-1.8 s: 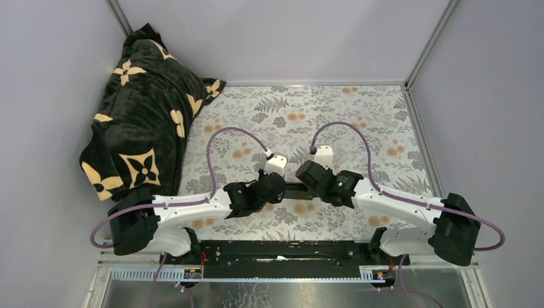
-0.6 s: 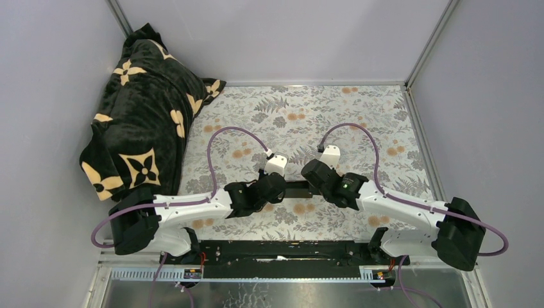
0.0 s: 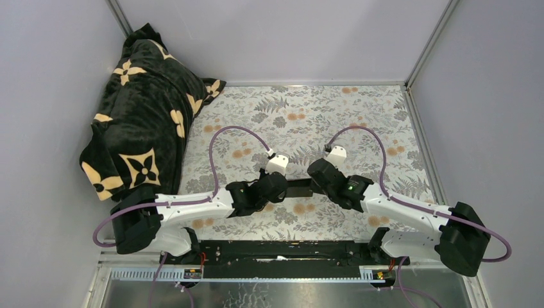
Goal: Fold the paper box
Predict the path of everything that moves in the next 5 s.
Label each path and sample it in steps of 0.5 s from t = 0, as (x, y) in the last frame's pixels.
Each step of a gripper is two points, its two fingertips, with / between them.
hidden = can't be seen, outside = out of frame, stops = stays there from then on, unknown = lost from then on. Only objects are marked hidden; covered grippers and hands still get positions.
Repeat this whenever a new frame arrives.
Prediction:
black paper box: (298, 188) (298, 187) (299, 188) (302, 191) (304, 192) (305, 192) stops
robot's left gripper: (279, 186)/(279, 186) (279, 186)/(279, 186) (279, 186)/(279, 186) (285, 187)/(285, 187) (289, 188)/(289, 188) stops
robot's right gripper: (310, 181)/(310, 181) (310, 180)/(310, 180) (311, 181)/(311, 181) (319, 188)/(319, 188) (324, 188)/(324, 188) stops

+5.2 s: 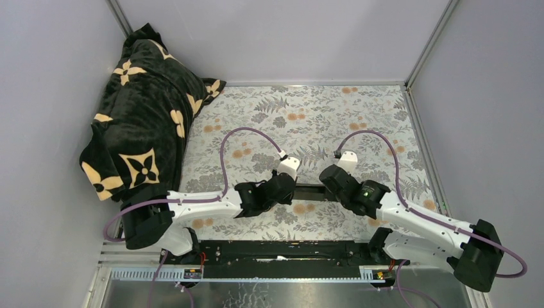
black paper box: (309, 192) (311, 192) (312, 192) (314, 195) (316, 196) stops
robot's left gripper: (293, 189)/(293, 189) (294, 189)/(294, 189) (296, 190)/(296, 190) (300, 191)/(300, 191) (300, 191)/(300, 191) stops
robot's right gripper: (327, 188)/(327, 188) (329, 189)/(329, 189) (331, 188)/(331, 188) (325, 188)/(337, 189) (326, 187)/(342, 189) (327, 190)/(344, 192) (327, 192)/(341, 195) (328, 189)/(346, 194) (326, 190)/(345, 197) stops

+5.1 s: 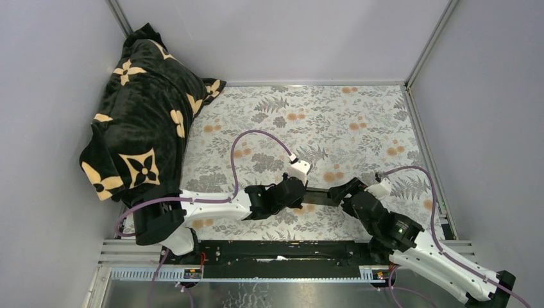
robot's left gripper: (304, 193)/(304, 193) (304, 193)/(304, 193) (304, 193)/(304, 193) (304, 193)/(304, 193) (305, 194)/(305, 195) (304, 196)/(307, 197) (304, 197)/(309, 200) (304, 196)/(308, 199) (304, 197)/(310, 201) (297, 196)/(304, 200) (287, 197)/(295, 201)

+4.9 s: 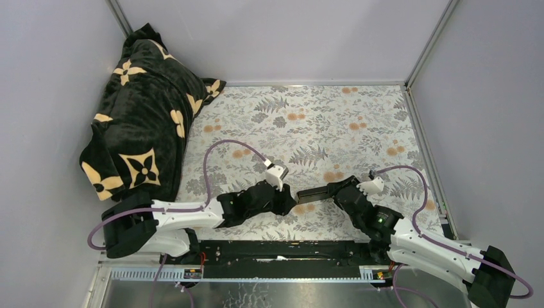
robot's left gripper: (288, 198)/(296, 202) (292, 188)/(292, 188) (307, 186)/(307, 186) (313, 191)/(313, 191) (315, 194)/(315, 194) (314, 200)/(314, 200) (315, 184)/(315, 184) (309, 187)/(309, 187) (309, 188)/(309, 188) (312, 187)/(312, 187) (313, 186)/(313, 186)

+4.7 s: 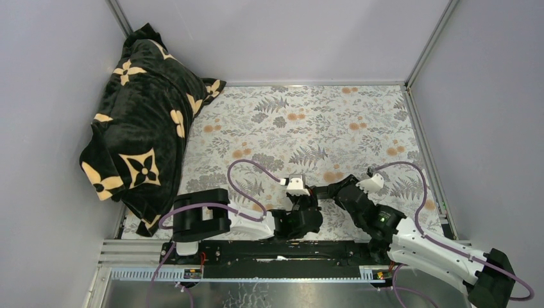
robot's left gripper: (313, 187)/(313, 187) (314, 185)/(314, 185) (314, 184)/(314, 184) (315, 181)/(315, 181) (315, 181)/(315, 181) (315, 181)/(315, 181) (314, 182)/(314, 182) (309, 183)/(309, 183) (293, 182)/(294, 182) (293, 185)/(293, 185) (295, 188)/(295, 188)
robot's right gripper: (330, 185)/(337, 191) (337, 185)/(337, 185) (334, 183)/(334, 183) (334, 185)/(334, 185) (335, 184)/(335, 184) (333, 186)/(333, 186) (332, 186)/(332, 186) (328, 185)/(328, 185) stops

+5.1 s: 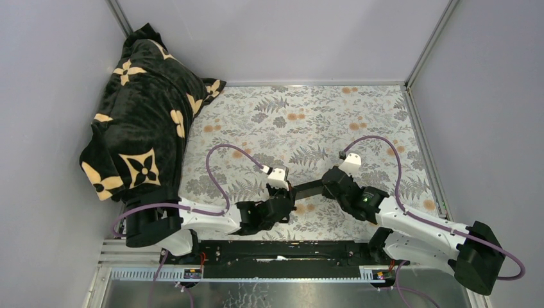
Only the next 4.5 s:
black paper box: (308, 189) (307, 189) (306, 188) (304, 189) (303, 193) (304, 191) (304, 188) (304, 185) (298, 171) (294, 159)
robot's left gripper: (296, 189)/(296, 189) (298, 191)/(298, 191) (291, 197)/(291, 197) (288, 189)/(288, 189) (287, 193)/(287, 193) (275, 199)/(279, 199) (277, 196)/(281, 196) (282, 188)/(285, 188) (277, 171)/(279, 170) (272, 157)/(275, 156)
robot's right gripper: (326, 184)/(326, 184) (325, 183)/(325, 183) (324, 183)/(324, 183) (321, 184)/(321, 184) (331, 208)/(331, 208) (328, 189)/(336, 190) (330, 189)/(336, 189) (325, 190)/(330, 191) (316, 177)/(322, 176) (312, 162)/(321, 161)

